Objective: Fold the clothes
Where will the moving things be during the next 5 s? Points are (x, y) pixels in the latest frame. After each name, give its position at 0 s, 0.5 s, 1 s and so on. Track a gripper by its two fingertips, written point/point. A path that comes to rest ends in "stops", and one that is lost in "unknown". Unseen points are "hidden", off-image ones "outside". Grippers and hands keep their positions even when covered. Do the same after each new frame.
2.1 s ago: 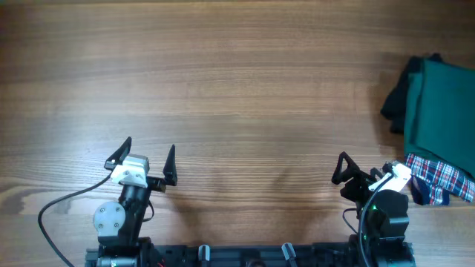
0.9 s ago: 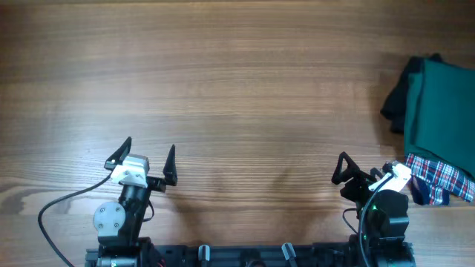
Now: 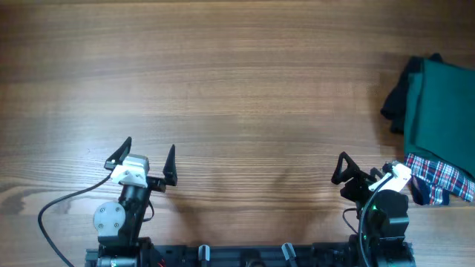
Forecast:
robot's right gripper: (343, 155)/(371, 169) (343, 155)/(371, 169) (354, 153)/(383, 171) (365, 148)/(373, 173) (356, 128)/(383, 133) (382, 91)/(424, 111) (403, 75)/(445, 92) (386, 90)/(424, 100) (381, 91)/(418, 103) (392, 92)/(429, 106) (409, 73)/(450, 90)

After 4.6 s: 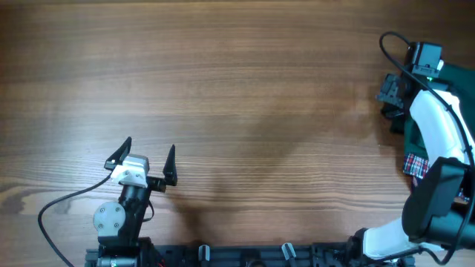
green garment: (444, 114) (444, 114) (444, 114) (444, 114) (444, 114) (444, 114) (444, 114) (444, 115) (444, 115) (438, 111) (403, 89)
robot's right gripper: (393, 92)/(430, 105) (409, 81)/(448, 98) (410, 105)/(446, 124) (408, 112)/(443, 130) (410, 106)/(447, 125) (424, 114)/(462, 134) (413, 114)/(450, 132) (413, 120)/(450, 136) (435, 130)/(435, 130) (444, 117)/(444, 118) (444, 95)/(445, 95)

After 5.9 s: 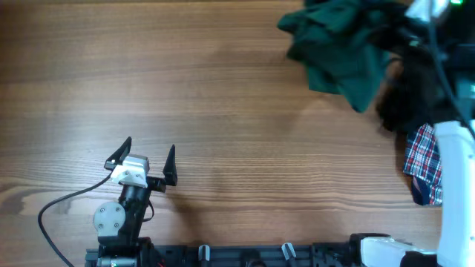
green garment: (341, 49) (239, 48) (200, 57) (250, 64) (309, 67) (296, 81) (286, 92) stops
robot's left gripper: (132, 138)/(171, 145) (132, 138)/(171, 145) (132, 138)/(171, 145) (132, 138)/(171, 145) (132, 138)/(171, 145) (132, 138)/(171, 145) (132, 138)/(171, 145) (132, 138)/(171, 145) (132, 138)/(171, 145) (157, 136)/(193, 158) (173, 103)/(200, 119)
robot's right gripper: (361, 7)/(361, 7) (222, 13)/(222, 13) (188, 18)/(188, 18) (254, 33)/(254, 33) (321, 24)/(322, 24) (278, 45)/(282, 45) (212, 70)/(218, 69) (228, 58)/(255, 59) (382, 32)/(415, 57) (415, 41)/(445, 69) (415, 41)/(446, 69)

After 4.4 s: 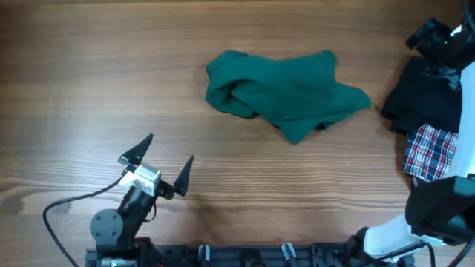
green garment: (286, 92) (286, 92) (286, 92) (286, 92) (286, 92) (286, 92) (286, 92) (280, 91) (263, 102) (253, 111) (253, 113)
robot's left gripper: (153, 135)/(191, 155) (170, 103)/(200, 128) (184, 87)/(209, 87) (190, 91)/(218, 94) (201, 93)/(227, 102) (204, 91)/(229, 101) (219, 92)/(238, 102) (228, 92)/(228, 92) (218, 64)/(218, 64) (222, 74)/(222, 74) (219, 79)/(220, 79)

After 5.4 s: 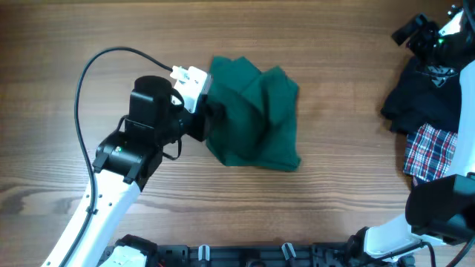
green garment: (252, 116) (247, 116) (243, 117) (239, 118) (237, 119) stops
robot's left gripper: (207, 98)/(223, 106) (180, 70)/(219, 79) (160, 69)/(187, 68) (189, 89)/(191, 89) (199, 99)/(199, 99) (206, 103)/(206, 103) (201, 98)/(201, 98) (197, 91)/(197, 91) (164, 69)/(165, 69) (173, 88)/(173, 88) (153, 95)/(164, 94)
robot's right gripper: (393, 36)/(419, 65) (391, 39)/(417, 68) (390, 38)/(415, 67) (375, 38)/(401, 66) (364, 38)/(391, 64) (364, 38)/(391, 64) (364, 38)/(391, 64) (364, 38)/(391, 64) (363, 41)/(391, 67) (360, 46)/(389, 70) (298, 84)/(318, 94)

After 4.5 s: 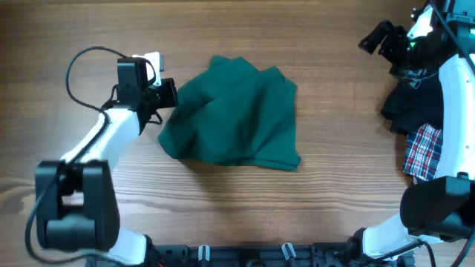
green garment: (234, 117) (234, 117) (234, 117) (234, 117) (234, 118) (238, 120) (260, 127) (269, 130) stops
robot's left gripper: (173, 88)/(173, 88) (153, 95)/(164, 94) (153, 97)/(165, 96) (152, 97)/(166, 96) (152, 97)/(166, 95) (152, 97)/(166, 95) (152, 97)/(166, 95) (159, 92)/(176, 91) (210, 87)/(210, 87) (212, 104)/(212, 104) (212, 106)/(212, 106)
robot's right gripper: (360, 46)/(389, 70) (298, 84)/(318, 94) (268, 154)/(268, 154) (273, 151)/(274, 151) (279, 163)/(280, 163) (303, 158)/(303, 158) (343, 157)/(344, 157) (349, 146)/(361, 162) (355, 112)/(381, 136) stops

